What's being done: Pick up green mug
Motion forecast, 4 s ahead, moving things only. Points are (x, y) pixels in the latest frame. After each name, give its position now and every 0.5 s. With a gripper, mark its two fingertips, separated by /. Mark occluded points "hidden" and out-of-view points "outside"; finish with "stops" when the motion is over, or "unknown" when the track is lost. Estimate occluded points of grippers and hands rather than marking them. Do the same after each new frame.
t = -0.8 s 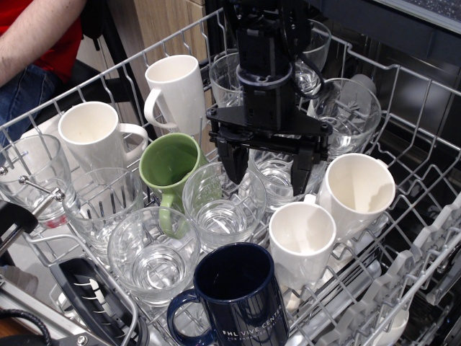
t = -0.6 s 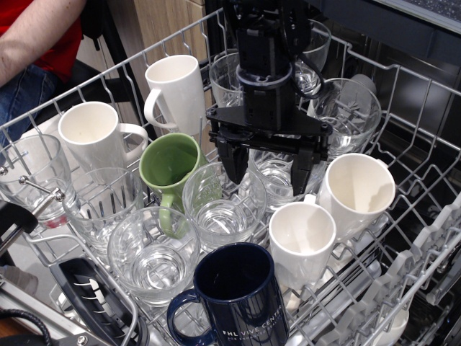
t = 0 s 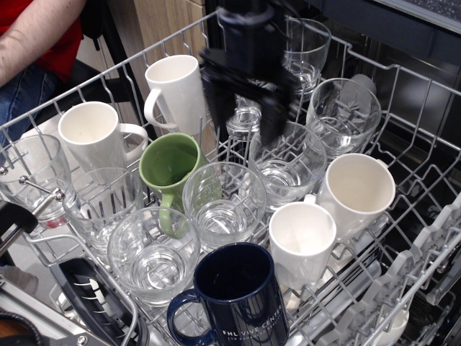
green mug: (180, 182) (180, 182) (180, 182) (180, 182) (180, 182) (181, 183) (179, 173) (175, 149) (170, 124)
black robot gripper: (219, 126)/(267, 146) (183, 98)/(213, 120) (151, 99)/(170, 123) (139, 117)/(156, 142) (135, 138)/(153, 163) (144, 150)/(155, 164) (147, 147)/(155, 155) (142, 121)/(148, 129) (137, 96)/(142, 103)

